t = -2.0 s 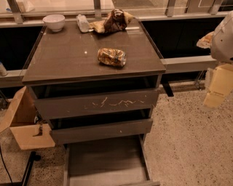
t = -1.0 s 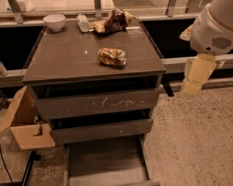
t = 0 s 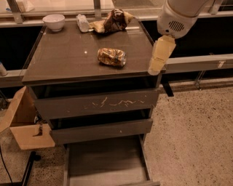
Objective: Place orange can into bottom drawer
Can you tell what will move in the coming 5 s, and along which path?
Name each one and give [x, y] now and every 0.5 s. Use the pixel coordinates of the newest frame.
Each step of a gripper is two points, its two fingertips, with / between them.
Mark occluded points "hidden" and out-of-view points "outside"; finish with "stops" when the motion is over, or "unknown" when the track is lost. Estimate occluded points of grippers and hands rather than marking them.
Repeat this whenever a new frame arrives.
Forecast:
robot gripper: [153, 73]/[155, 55] [144, 69]/[147, 51] [135, 65]/[137, 49] [121, 63]/[124, 48] [110, 63]/[114, 48] [104, 64]/[107, 49] [103, 67]/[106, 52] [105, 68]/[108, 53] [107, 68]/[111, 54] [109, 68]/[113, 54] [110, 67]/[114, 55]

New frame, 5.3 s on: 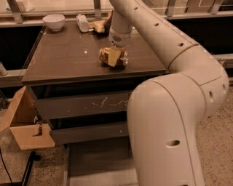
orange can: [114, 57] [121, 54] [125, 59] [126, 69] [128, 78] [129, 92] [130, 101] [128, 110] [127, 113] [127, 121] [127, 128]
robot gripper: [111, 66]/[114, 56] [119, 64]/[122, 53] [122, 70]/[125, 57] [122, 80]/[126, 65] [122, 90]/[127, 74] [125, 103]/[128, 87] [128, 112]/[130, 96] [126, 120]/[127, 104] [126, 122]/[126, 107] [126, 130]/[126, 114] [127, 137]/[126, 121]

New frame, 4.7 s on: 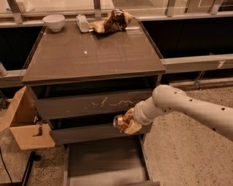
orange can: [127, 124] [128, 130] [128, 136] [128, 143] [127, 150] [124, 158] [123, 161] [121, 162] [119, 164] [118, 165] [117, 167]
robot gripper: [127, 133]/[126, 117] [128, 139]/[126, 123] [128, 145]/[127, 130] [129, 151]/[127, 137] [128, 159]/[126, 145] [125, 166]/[123, 152] [123, 169]/[122, 155] [122, 171]/[120, 157] [120, 172]/[118, 158] [119, 173]/[117, 160] [118, 173]/[116, 161]

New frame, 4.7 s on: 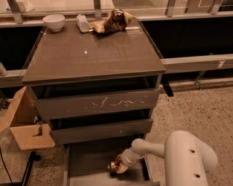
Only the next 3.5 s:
orange can: [117, 166] [116, 167] [117, 168] [117, 169] stops
robot gripper: [118, 173]/[116, 161] [118, 173]/[116, 162] [118, 174]/[116, 163] [119, 175]/[117, 164] [119, 176]/[117, 165] [119, 177]/[118, 166] [119, 177]/[118, 166] [119, 175]/[118, 164]

